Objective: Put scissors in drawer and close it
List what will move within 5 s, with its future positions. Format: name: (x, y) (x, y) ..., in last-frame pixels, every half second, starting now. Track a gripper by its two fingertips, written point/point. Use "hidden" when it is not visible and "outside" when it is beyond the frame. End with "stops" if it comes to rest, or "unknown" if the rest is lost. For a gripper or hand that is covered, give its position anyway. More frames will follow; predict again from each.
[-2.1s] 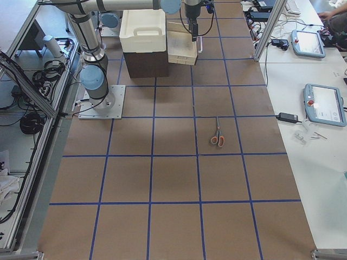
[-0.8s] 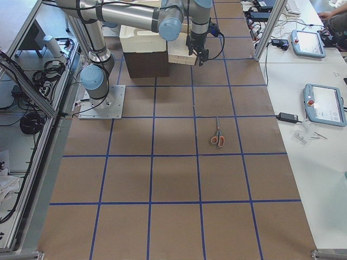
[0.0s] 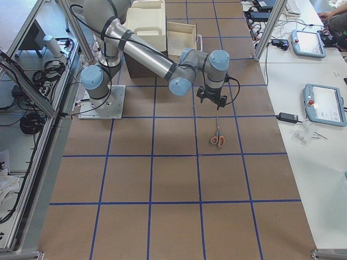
orange-handled scissors: (218, 135) (218, 135) (218, 135) (218, 135) (218, 135) (218, 135) (218, 135) (220, 133) (221, 127) (220, 102) (210, 72)
robot's right gripper: (202, 102)/(217, 109) (210, 114)/(226, 117) (214, 123)/(230, 123) (214, 129)/(229, 128) (211, 133)/(226, 131) (211, 134)/(224, 133) (213, 133)/(221, 133) (215, 133)/(221, 133) (217, 126)/(223, 126) (218, 99)/(224, 100) (209, 69)/(215, 70)

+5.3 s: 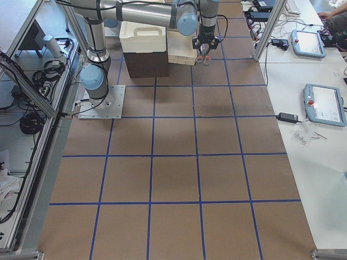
orange-handled scissors: (204, 56) (194, 49) (183, 43) (180, 43) (178, 44) (177, 45) stops
robot's left gripper: outside outside outside outside outside outside outside outside outside (198, 6)/(199, 14) (209, 23)/(212, 31)
robot's right gripper: (201, 55)/(207, 55) (188, 42)/(194, 42) (181, 39)/(186, 39) (178, 41)/(183, 41) (177, 43)/(182, 43) (176, 44)/(181, 44) (175, 45)/(180, 45) (175, 38)/(185, 39) (180, 31)/(194, 33) (178, 26)/(192, 32) (180, 25)/(188, 34)

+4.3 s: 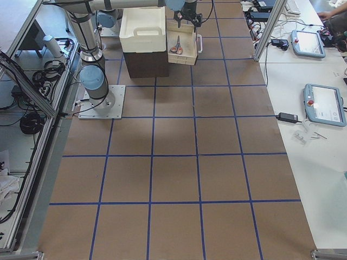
orange-handled scissors: (177, 47) (177, 47) (177, 47) (177, 47) (177, 47) (177, 47) (176, 47) (175, 47) (173, 46) (169, 46) hidden
wooden drawer with white handle: (182, 44) (182, 44) (182, 44) (182, 44) (182, 44) (182, 44) (181, 44) (180, 43) (178, 43) (174, 42) (167, 42)
robot's left gripper: outside/(194, 7) (206, 16)/(207, 24) (213, 31)/(216, 39) (214, 41)/(216, 49) (210, 46)/(212, 54) (206, 49)/(207, 58) (202, 52)/(204, 61) (199, 52)/(201, 61) (197, 51)/(198, 60) (193, 47)/(194, 56) (185, 42)/(186, 51)
robot's right gripper: (180, 28)/(194, 32) (178, 24)/(189, 33) (182, 26)/(186, 35) (181, 24)/(184, 34) (182, 25)/(184, 35) (183, 28)/(184, 39) stops

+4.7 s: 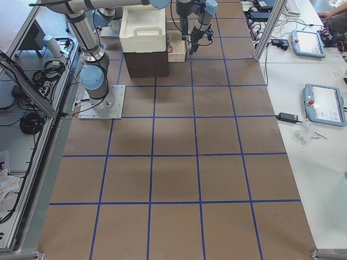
wooden drawer with white handle: (171, 42) (164, 42) (157, 41) (153, 41) stops
robot's left gripper: (190, 45)/(191, 54) (181, 39)/(182, 49) (174, 38)/(174, 48) (173, 38)/(173, 48) (180, 39)/(180, 49) (185, 25)/(185, 35) (177, 10)/(177, 19) (173, 2)/(172, 11) outside outside outside

